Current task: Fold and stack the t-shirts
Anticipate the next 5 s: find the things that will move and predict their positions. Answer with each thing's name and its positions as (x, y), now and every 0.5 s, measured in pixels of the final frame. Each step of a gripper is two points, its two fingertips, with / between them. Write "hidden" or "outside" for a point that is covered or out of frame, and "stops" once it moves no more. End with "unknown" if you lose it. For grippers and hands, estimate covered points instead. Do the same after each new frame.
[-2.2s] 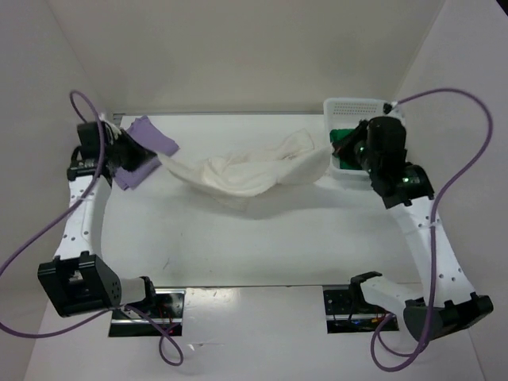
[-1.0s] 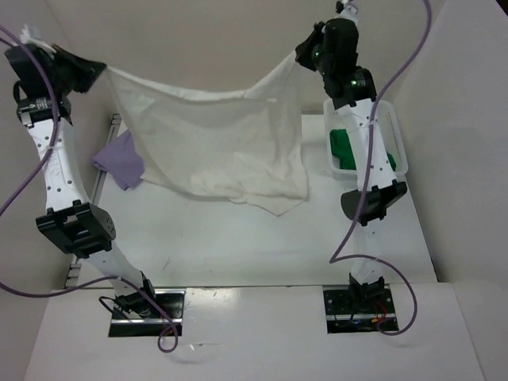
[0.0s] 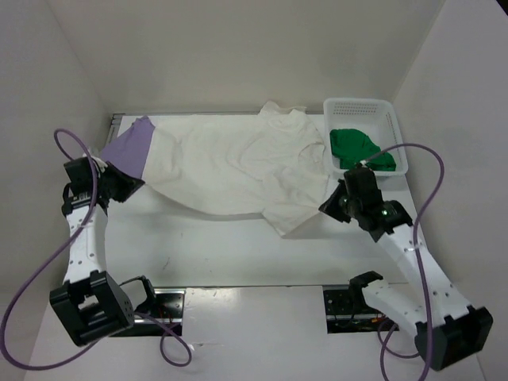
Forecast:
white t-shirt: (245, 167) (246, 171) (247, 171) (246, 166) (246, 164) (246, 164) (246, 164) (246, 164) (245, 164) (244, 169) (245, 178)
robot's left gripper: (142, 181)/(142, 181) (146, 197)/(146, 197) (139, 183)/(139, 183) (145, 177)/(145, 177) (150, 181)/(155, 175) (140, 184)/(150, 172) (153, 211)/(159, 201) (157, 199)/(157, 199) (157, 200)/(157, 200) (144, 215)/(144, 215) (126, 231)/(142, 212)
robot's right gripper: (321, 208)/(321, 208) (326, 230)/(326, 230) (316, 192)/(316, 192) (322, 160)/(322, 160) (320, 149)/(320, 149) (324, 146)/(325, 146) (326, 199)/(328, 200) (331, 208)/(336, 214) (331, 204)/(334, 207) (342, 210)/(342, 210) (348, 210)/(350, 214)

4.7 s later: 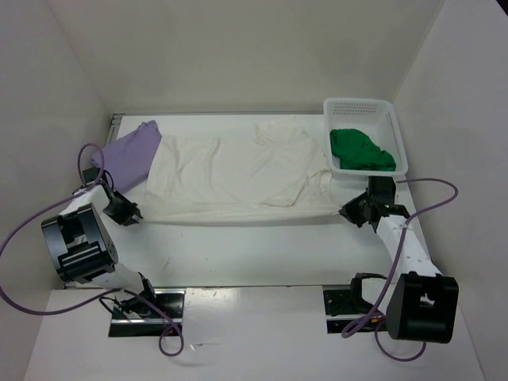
robot's left gripper: (137, 221)/(140, 217) (138, 213)/(155, 197) (168, 187)/(174, 184) (185, 190)/(187, 189) (206, 208)/(208, 207) (205, 211)/(208, 210) (204, 212)/(207, 211) (204, 213)/(206, 212) (192, 203)/(195, 201) (195, 211)/(198, 209) (199, 223)/(204, 218)
robot's right gripper: (342, 212)/(342, 212) (341, 199)/(345, 205) (304, 194)/(311, 201) (304, 191)/(306, 193) (287, 208)/(293, 212) (289, 211)/(295, 215) (288, 204)/(288, 204) (278, 177)/(278, 177) (271, 170)/(277, 173) (296, 211)/(296, 211) (297, 224)/(297, 224)

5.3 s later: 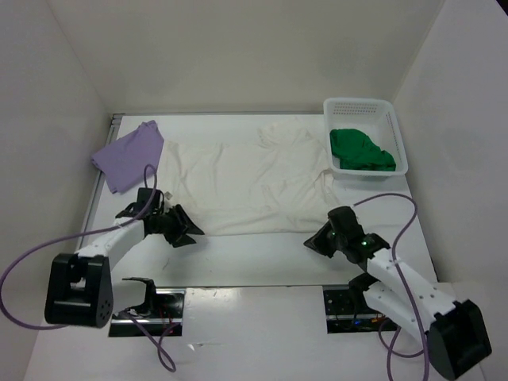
white t-shirt: (247, 186) (247, 186) (250, 201) stops
robot's left gripper: (196, 241)/(203, 233) (209, 214)/(211, 212) (212, 236)/(215, 234) (204, 255)/(207, 252) (190, 177)/(191, 176) (160, 150)/(169, 144) (162, 148)/(171, 142) (167, 146)/(175, 142) (172, 145)/(174, 144) (171, 140)/(171, 140) (174, 146)/(174, 146)
robot's right gripper: (305, 243)/(305, 243) (294, 215)/(294, 215) (284, 236)/(284, 236) (298, 263)/(298, 263) (282, 186)/(282, 186) (278, 167)/(278, 167) (277, 163)/(277, 163) (276, 165)/(276, 165) (280, 161)/(285, 163) (304, 140)/(309, 143) (307, 132)/(312, 135)

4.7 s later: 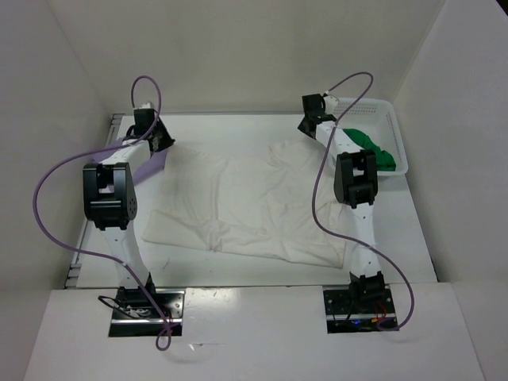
white t-shirt: (251, 205) (251, 205) (251, 205) (251, 205) (251, 206) (250, 211) (248, 217) (247, 221) stops
robot's left gripper: (172, 142)/(172, 142) (174, 145)/(174, 145) (174, 145)/(174, 145) (174, 144)/(174, 144) (168, 148)/(168, 148) (162, 153)/(162, 153) (153, 158)/(153, 158) (150, 174)/(150, 174) (144, 180)/(153, 174) (272, 220)/(274, 220) (280, 237)/(287, 236)
robot's right gripper: (305, 130)/(310, 133) (307, 132)/(312, 135) (307, 136)/(307, 136) (310, 144)/(310, 144) (325, 159)/(325, 159) (333, 183)/(333, 183) (330, 198)/(330, 198) (327, 218)/(327, 218) (328, 226)/(331, 229) (318, 216)/(318, 216) (323, 213)/(323, 213)

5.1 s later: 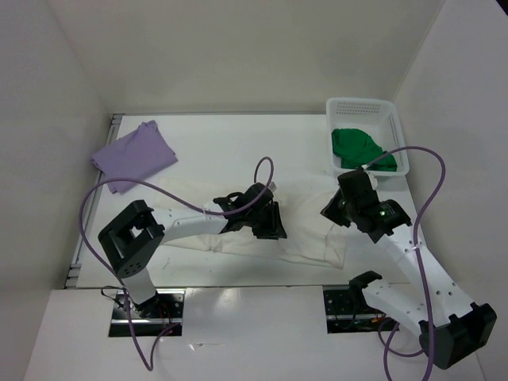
robot's left gripper: (279, 237)/(286, 236) (277, 241)/(284, 240) (284, 235)/(284, 235) (272, 237)/(285, 238) (265, 251)/(275, 251) (273, 246)/(282, 245) (280, 243)/(280, 243) (263, 245)/(277, 247) (274, 238)/(278, 238) (279, 245)/(284, 245) (260, 215)/(268, 214)
robot's right gripper: (323, 212)/(323, 212) (324, 208)/(325, 208) (324, 207)/(326, 208) (320, 209)/(322, 210) (319, 209)/(321, 210) (318, 210)/(320, 211) (317, 212)/(318, 213) (316, 210)/(317, 211) (311, 219)/(311, 219) (307, 227)/(307, 227) (305, 220)/(305, 220)

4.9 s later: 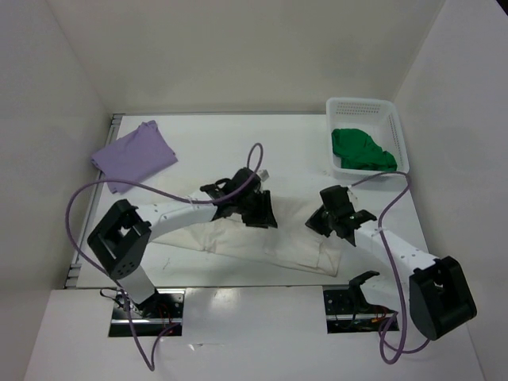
white t-shirt: (240, 225) (238, 222) (217, 206) (213, 197) (214, 195) (214, 194) (221, 196) (235, 201) (241, 203) stops
robot's left gripper: (268, 226)/(276, 225) (201, 202)/(208, 198) (177, 210)/(184, 204) (182, 198)/(185, 196) (185, 181)/(185, 181) (185, 185)/(185, 185) (190, 188)/(191, 187) (202, 184)/(212, 180) (216, 150)/(231, 148) (243, 145)/(251, 145) (238, 136)/(238, 136)
robot's right gripper: (307, 224)/(307, 224) (290, 211)/(290, 211) (257, 175)/(257, 175) (243, 135)/(249, 138) (199, 232)/(206, 233) (192, 236)/(202, 238) (215, 226)/(215, 226) (264, 222)/(270, 224) (273, 217)/(279, 220) (276, 221)/(282, 224) (276, 221)/(283, 224)

